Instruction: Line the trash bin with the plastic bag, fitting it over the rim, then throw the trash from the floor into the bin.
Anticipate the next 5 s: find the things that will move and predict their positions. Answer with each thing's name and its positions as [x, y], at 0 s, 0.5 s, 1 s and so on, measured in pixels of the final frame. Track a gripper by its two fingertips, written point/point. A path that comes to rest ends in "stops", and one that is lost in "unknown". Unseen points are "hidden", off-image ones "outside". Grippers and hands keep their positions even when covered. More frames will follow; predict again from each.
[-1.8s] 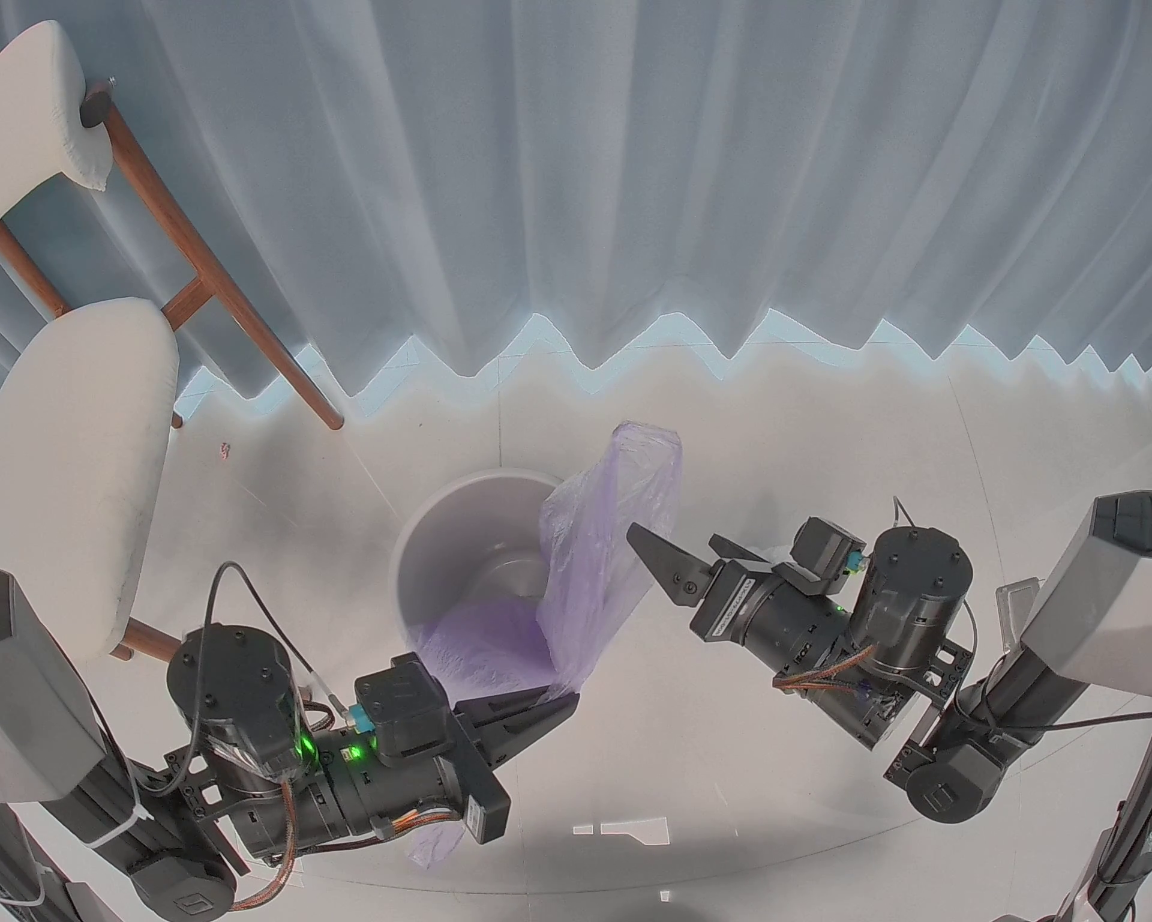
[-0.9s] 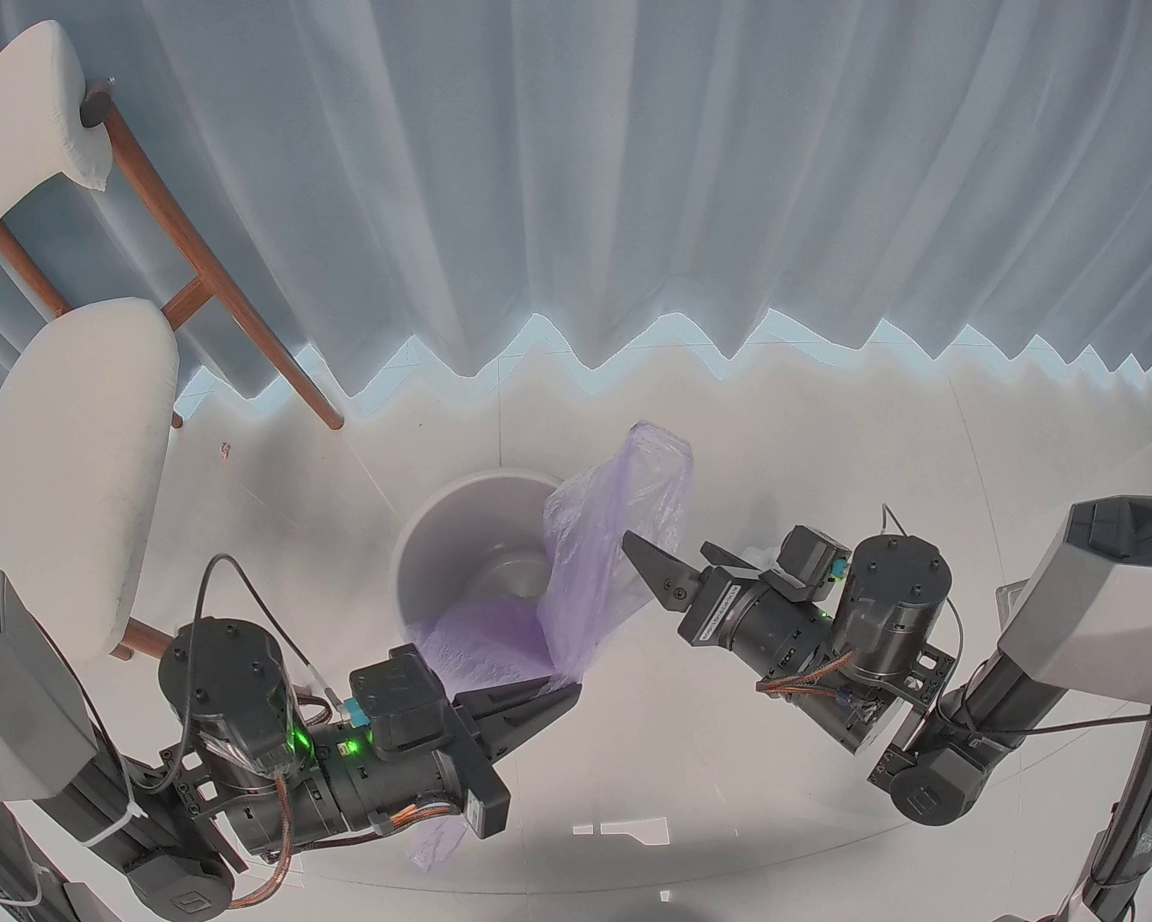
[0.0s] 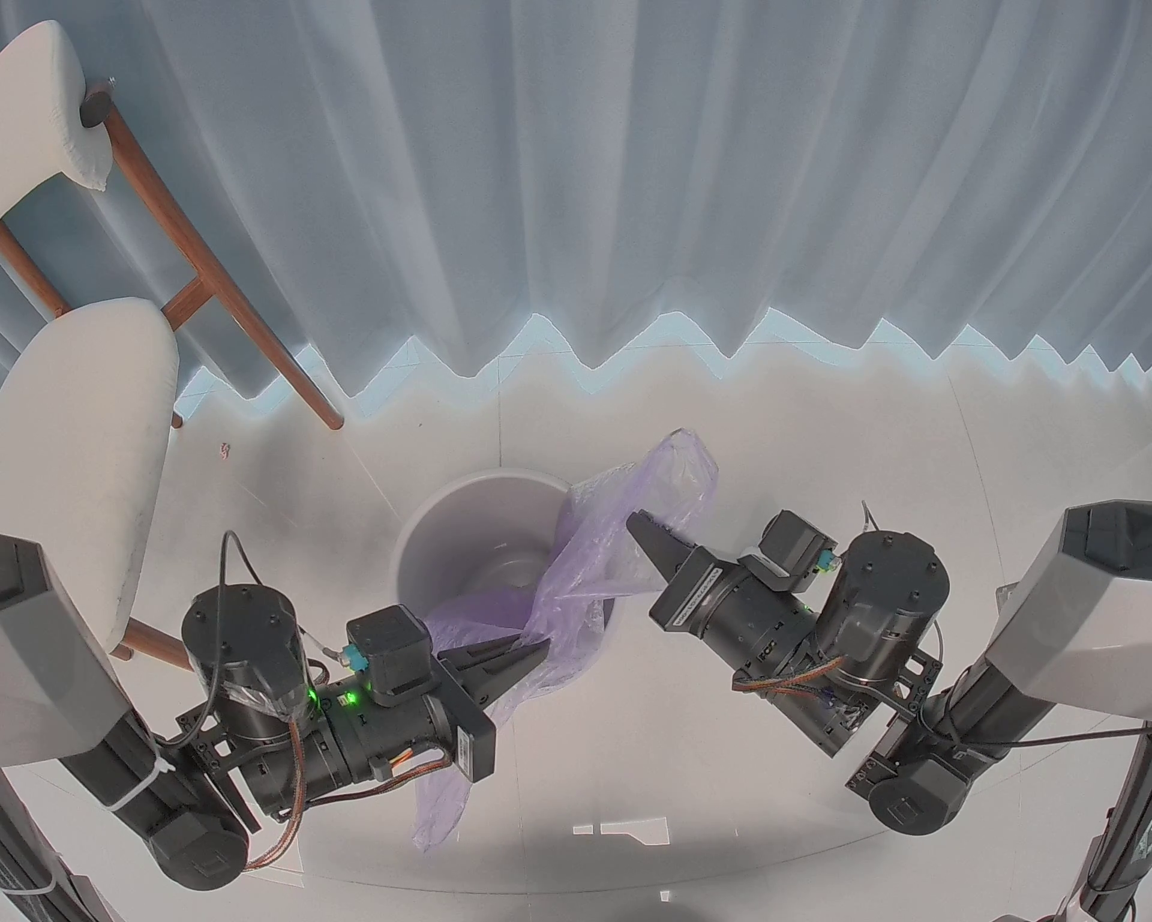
purple plastic bag: [547, 614] [545, 619] [543, 623] [538, 630] [533, 637] [533, 639] [533, 639] [533, 639] [533, 634] [524, 610] [514, 556]
robot's left gripper: [538, 636]/[542, 640] [535, 622]/[539, 626] [522, 607]/[554, 632] [455, 568]/[549, 642] [392, 660]/[478, 737] [393, 681]/[477, 754] [405, 657]/[492, 720] [411, 664]/[496, 725] [444, 686]/[448, 689] [435, 568]/[439, 569] [422, 497]/[426, 497]
robot's right gripper: [631, 528]/[635, 529] [619, 538]/[623, 539] [614, 542]/[618, 543] [618, 544]/[622, 545] [620, 547]/[624, 548] [619, 550]/[623, 551] [618, 552]/[622, 553] [618, 552]/[622, 553] [618, 552]/[622, 553] [620, 521]/[624, 523] [605, 458]/[609, 460]

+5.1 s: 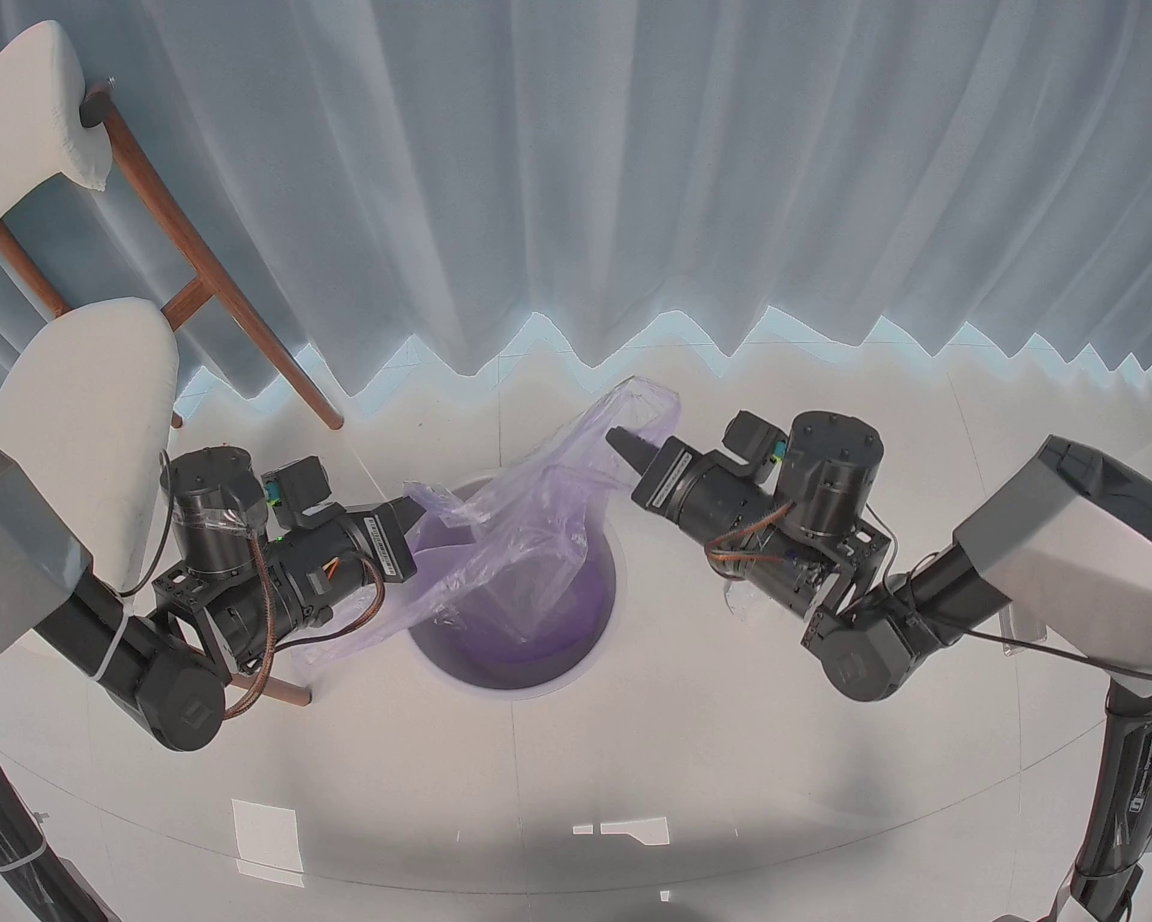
purple plastic bag: [513, 546] [520, 540] [520, 556] [520, 570] [519, 573] [524, 571] [522, 568] [523, 560] stops
robot's left gripper: [424, 492]/[428, 492] [440, 530]/[444, 529] [426, 517]/[430, 516] [391, 493]/[395, 492] [377, 469]/[380, 467] [378, 472]/[381, 470] [377, 471]/[381, 470] [340, 468]/[402, 446] [344, 481]/[408, 478] [349, 475]/[413, 472] [385, 480]/[388, 480]
robot's right gripper: [610, 441]/[614, 443] [624, 429]/[628, 431] [629, 462]/[632, 464] [673, 525]/[675, 526] [688, 564]/[691, 564] [676, 562]/[719, 565] [705, 531]/[753, 522] [706, 517]/[754, 509] [700, 530]/[748, 522] [684, 505]/[731, 499] [683, 496]/[687, 495]

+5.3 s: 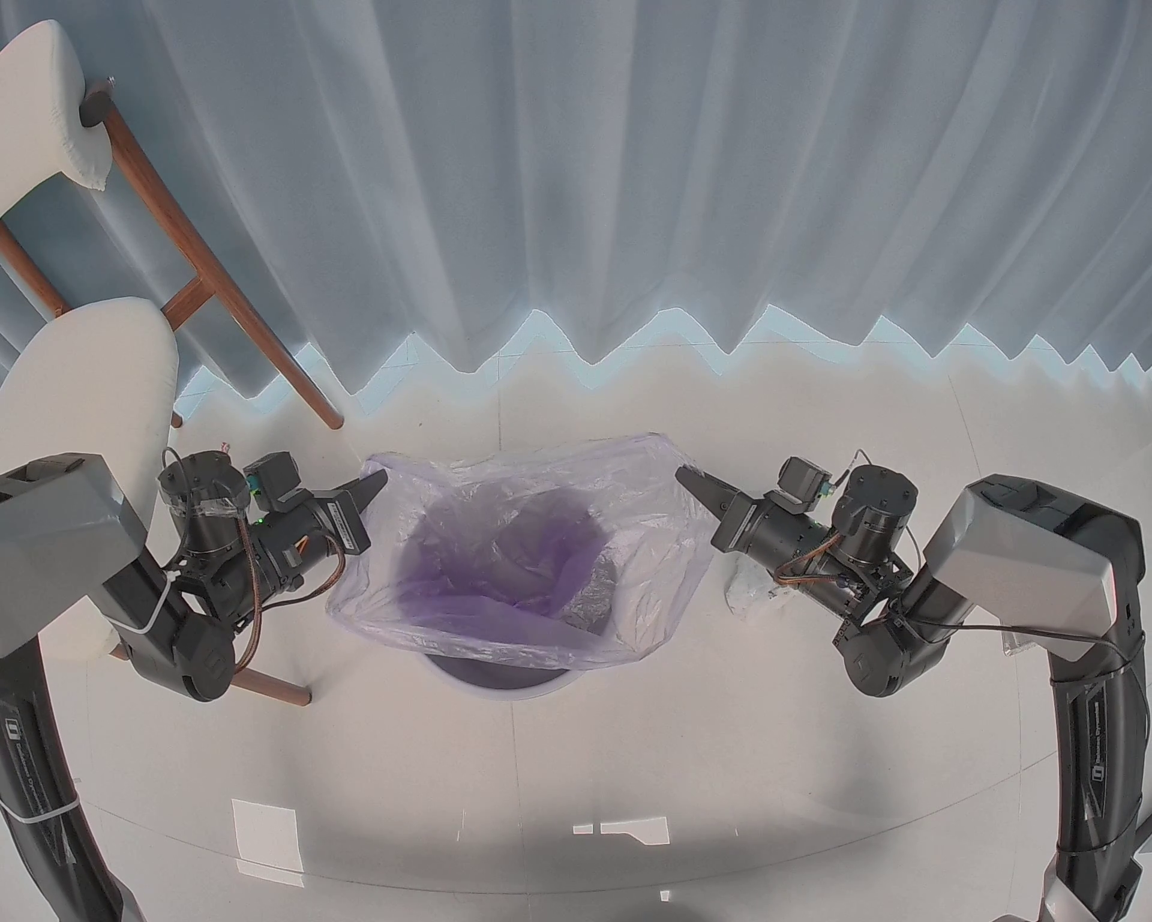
purple plastic bag: [522, 549] [518, 524] [515, 520] [506, 537] [508, 549] stops
robot's left gripper: [378, 472]/[382, 472] [356, 454]/[359, 453] [356, 465]/[359, 464] [358, 492]/[360, 491] [360, 517]/[362, 516] [321, 530]/[372, 515] [309, 515]/[355, 492] [312, 540]/[357, 508] [325, 545]/[372, 509] [335, 548]/[380, 509] [347, 547]/[380, 517]
robot's right gripper: [679, 480]/[682, 480] [669, 451]/[671, 452] [659, 452]/[662, 453] [658, 478]/[661, 479] [661, 499]/[664, 500] [656, 509]/[699, 520] [676, 510]/[720, 529] [671, 540]/[716, 557] [643, 569]/[688, 589] [627, 576]/[672, 597] [623, 579]/[658, 594]

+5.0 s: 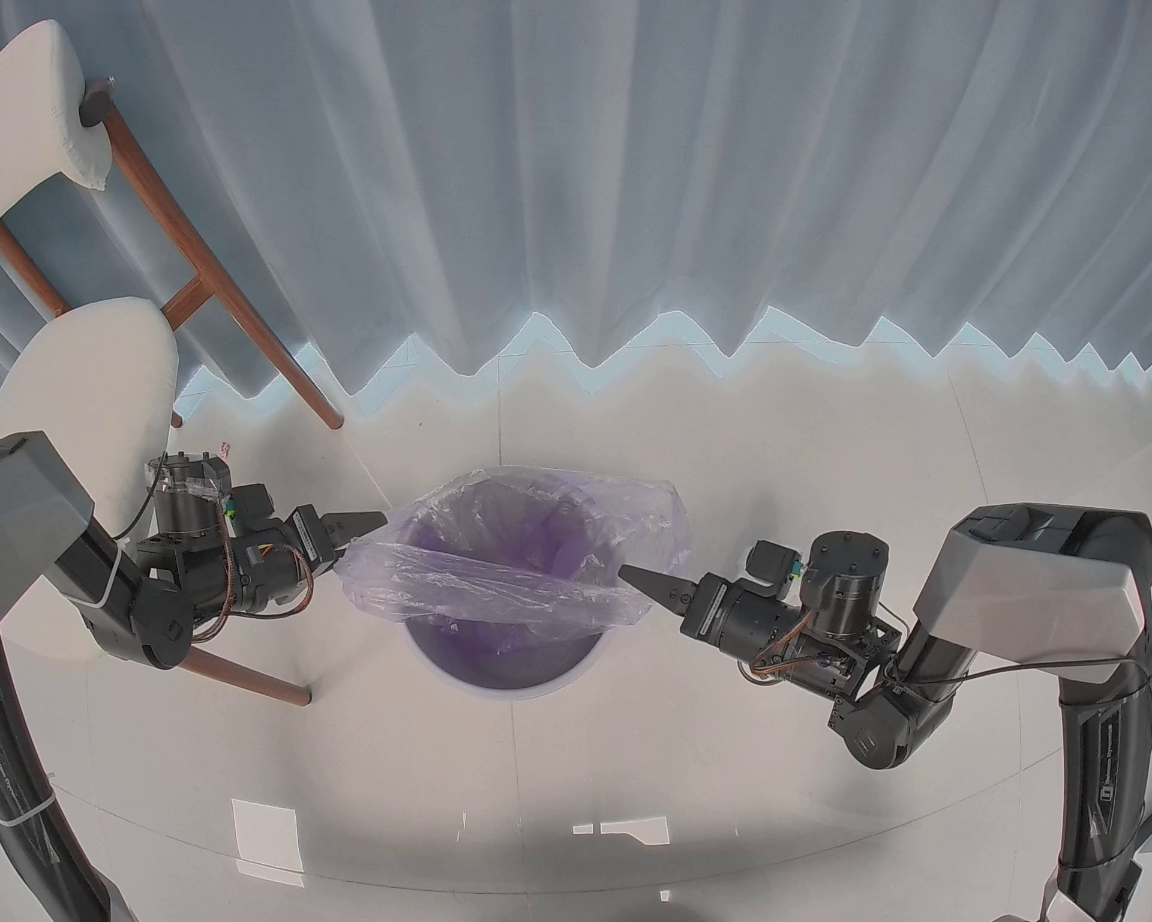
purple plastic bag: [515, 555] [522, 561] [528, 567] [532, 569] [530, 576] [527, 583] [515, 600] [508, 611] [510, 605] [515, 590] [515, 586]
robot's left gripper: [347, 547]/[380, 517] [356, 561]/[358, 559] [334, 540]/[346, 529] [359, 563]/[408, 511] [396, 558]/[417, 540] [375, 598]/[378, 596] [352, 634]/[355, 633] [346, 657]/[349, 656] [348, 653]/[351, 653] [350, 628]/[353, 628] [358, 639]/[361, 638]
robot's right gripper: [623, 579]/[658, 594] [648, 616]/[650, 617] [653, 630]/[656, 631] [650, 633]/[653, 634] [650, 634]/[653, 634] [661, 656]/[664, 657] [629, 701]/[632, 701] [610, 732]/[613, 731] [627, 711]/[631, 711] [644, 682]/[647, 682] [637, 668]/[640, 668]

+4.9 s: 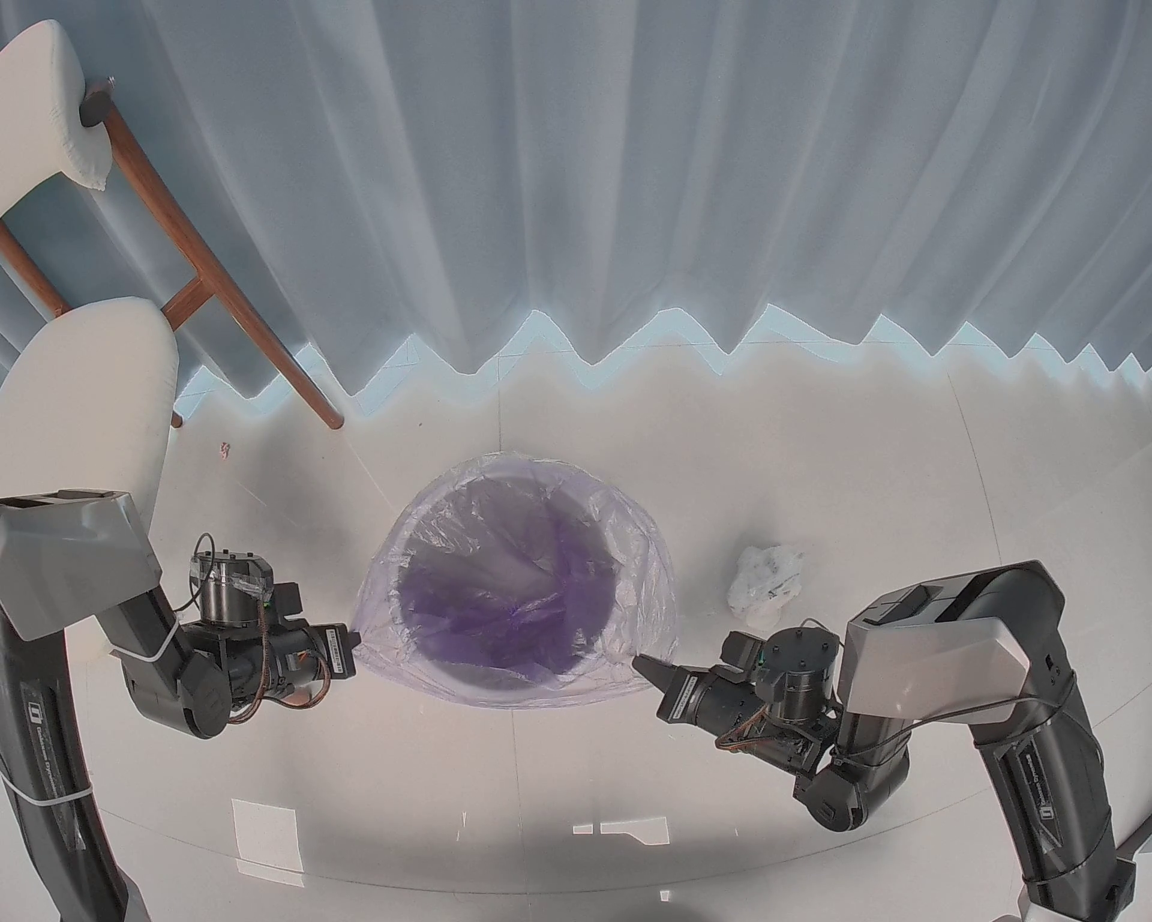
robot's left gripper: [354, 634]/[357, 634] [360, 639]/[363, 639] [329, 645]/[392, 640] [298, 637]/[366, 627] [252, 496]/[313, 481] [225, 380]/[272, 339] [228, 363]/[275, 323] [228, 381]/[281, 356] [231, 390]/[285, 366] stops
robot's right gripper: [637, 668]/[640, 668] [639, 674]/[642, 674] [615, 674]/[668, 681] [642, 689]/[699, 699] [675, 613]/[725, 630] [658, 516]/[707, 541] [659, 422]/[719, 437] [685, 458]/[739, 468] [656, 541]/[707, 549] [637, 585]/[687, 590] [659, 566]/[674, 568]

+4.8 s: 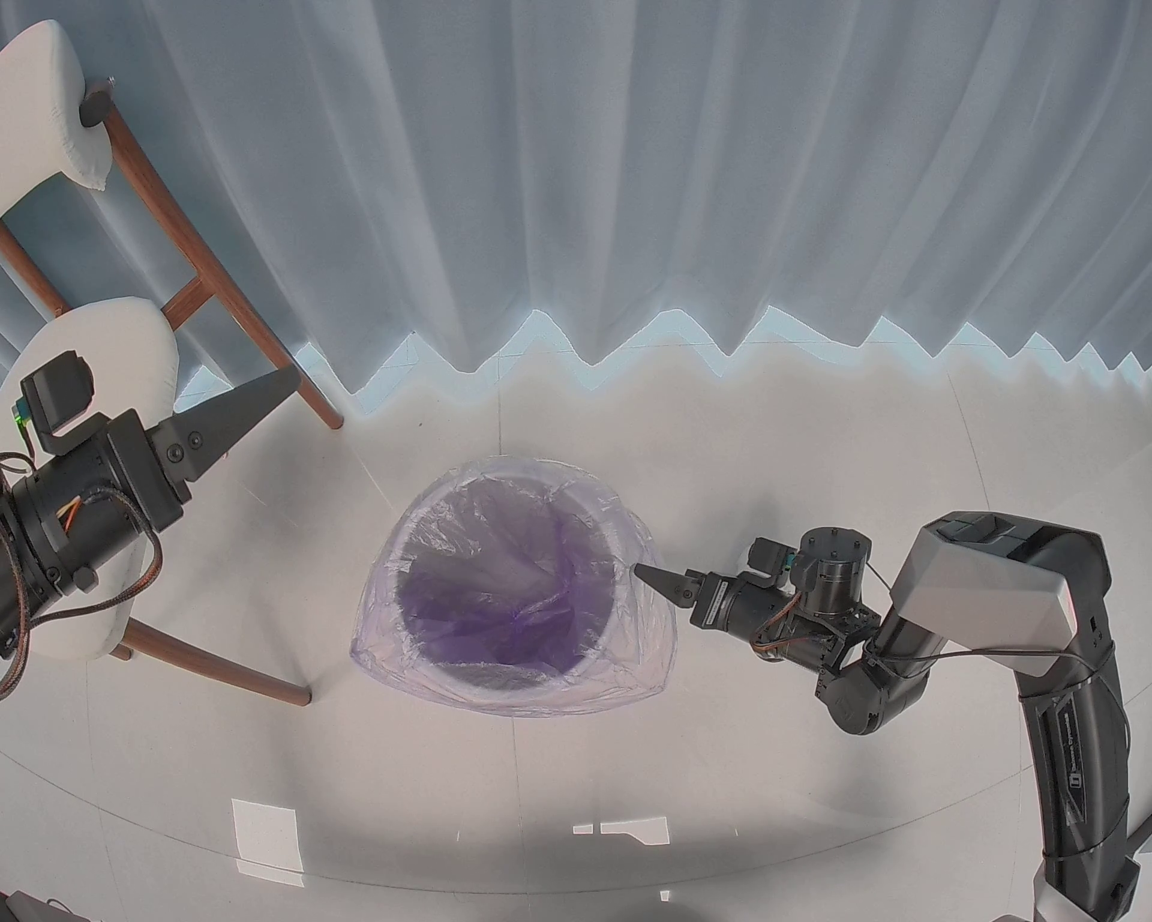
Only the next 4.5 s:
robot's left gripper: [232, 394]/[286, 371] [233, 396]/[287, 374] [234, 400]/[288, 379] [236, 408]/[293, 394] [258, 502]/[319, 488] [322, 634]/[381, 614] [345, 710]/[404, 696] [358, 709]/[415, 690] [362, 693]/[417, 667] [365, 691]/[419, 665]
robot's right gripper: [639, 575]/[687, 581] [662, 571]/[665, 571] [657, 592]/[659, 592] [656, 597]/[660, 598] [644, 567]/[678, 592] [647, 550]/[678, 574] stops

